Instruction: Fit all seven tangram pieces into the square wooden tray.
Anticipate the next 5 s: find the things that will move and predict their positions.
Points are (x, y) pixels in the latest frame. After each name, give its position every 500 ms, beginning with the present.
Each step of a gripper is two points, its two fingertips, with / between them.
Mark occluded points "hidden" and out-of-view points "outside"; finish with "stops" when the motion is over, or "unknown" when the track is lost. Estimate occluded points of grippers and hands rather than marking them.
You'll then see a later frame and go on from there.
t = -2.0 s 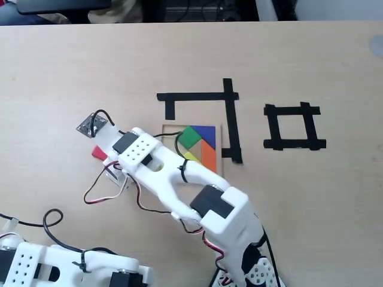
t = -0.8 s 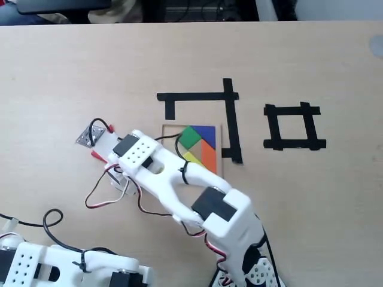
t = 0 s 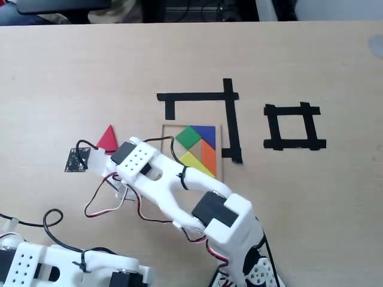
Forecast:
right gripper: (134, 194)/(135, 176) (136, 197)/(135, 179) (140, 194)/(136, 177) (139, 192)/(136, 176) (138, 188)/(136, 171) (136, 184)/(135, 167) (139, 174)/(139, 157) (144, 162)/(144, 144) (149, 153)/(149, 135) (153, 150)/(154, 133) (158, 152)/(160, 136)

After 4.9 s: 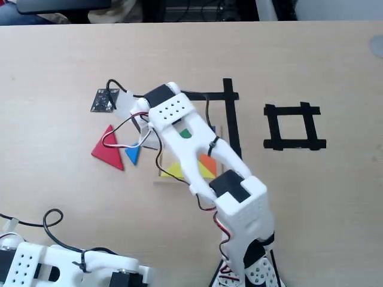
small light blue triangle: (134, 152) (134, 152) (134, 152) (134, 152) (134, 152) (134, 152) (134, 152) (134, 152) (136, 158) (148, 183) (148, 183)
left gripper: outside outside (17, 218)/(13, 219) (50, 164)/(42, 164) (125, 145)/(108, 142) (142, 144)/(123, 140) (139, 143)/(121, 138) (130, 141)/(116, 132) (131, 150)/(119, 138) (144, 166)/(132, 153) (146, 178)/(135, 165)
right gripper: (156, 147)/(157, 130) (172, 166)/(179, 153) (214, 161)/(224, 152) (212, 155)/(222, 149) stops

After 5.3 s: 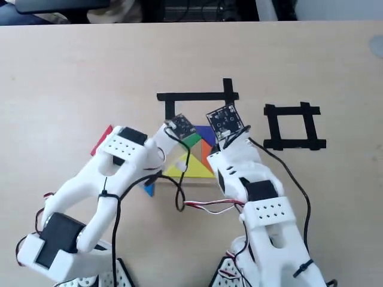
small light blue triangle: (148, 183) hidden hidden hidden hidden hidden hidden hidden (144, 133) (143, 135) (142, 137)
left gripper: (147, 185)/(137, 172) (147, 191)/(139, 179) (144, 172)/(136, 160) (142, 152)/(133, 141) (140, 156)/(129, 145) (136, 164)/(127, 152) (136, 156)/(128, 144) (136, 149)/(129, 135) (136, 141)/(130, 126) (135, 136)/(126, 125) (136, 133)/(124, 125)

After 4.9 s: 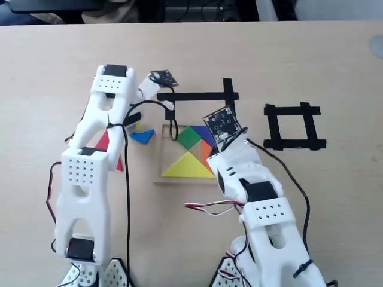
left gripper: (135, 132)/(123, 124) (140, 137)/(129, 127) (145, 141)/(135, 129) (139, 135)/(127, 125) (132, 128)/(119, 122) (132, 130)/(117, 123) (143, 145)/(126, 132) (144, 151)/(127, 133) (147, 152)/(129, 134) (149, 152)/(132, 135) (145, 145)/(131, 133)

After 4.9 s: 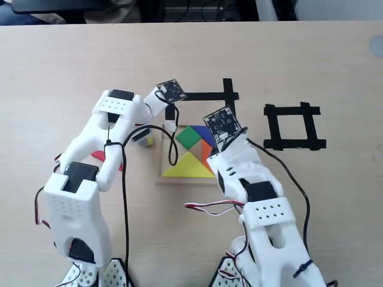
small light blue triangle: hidden (111, 90) (111, 90) (111, 90) hidden hidden (111, 103) (111, 103) (111, 103) (110, 108) (110, 113)
left gripper: (147, 147)/(132, 134) (134, 137)/(129, 132) (114, 100)/(107, 97) (104, 93)/(95, 91) (109, 98)/(100, 95) (110, 98)/(101, 95) (103, 92)/(94, 89) (102, 96)/(94, 92) (107, 106)/(98, 100) (111, 109)/(99, 103) (115, 112)/(100, 105)

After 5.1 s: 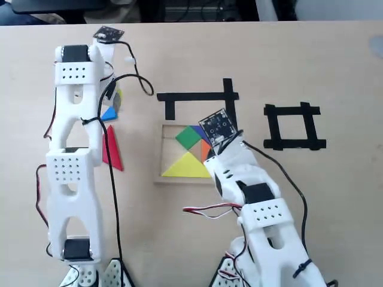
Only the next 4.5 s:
left gripper: (116, 113)/(101, 105) (104, 114)/(78, 110) (121, 115)/(98, 111) (122, 118)/(98, 111) (122, 120)/(99, 112) (122, 122)/(100, 113) (124, 123)/(101, 113) (124, 125)/(105, 114) stops

